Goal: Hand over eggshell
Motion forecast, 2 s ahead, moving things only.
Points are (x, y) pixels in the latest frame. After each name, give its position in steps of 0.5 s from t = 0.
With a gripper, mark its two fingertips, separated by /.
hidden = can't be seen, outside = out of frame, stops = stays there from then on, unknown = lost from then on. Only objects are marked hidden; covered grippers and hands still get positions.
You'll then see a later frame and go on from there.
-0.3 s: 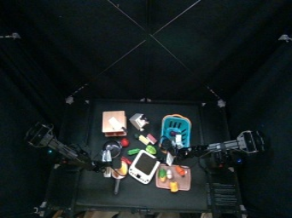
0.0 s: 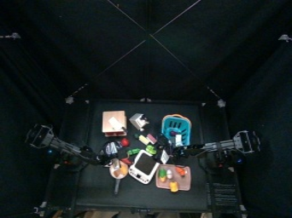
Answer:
left gripper: (121, 150)/(125, 162) (131, 145)/(135, 157) (139, 142)/(144, 153) (140, 140)/(145, 151) (140, 139)/(146, 150)
right gripper: (153, 158)/(154, 156) (150, 153)/(151, 150) (148, 148)/(149, 145) (147, 146)/(148, 143) (146, 146)/(147, 143)

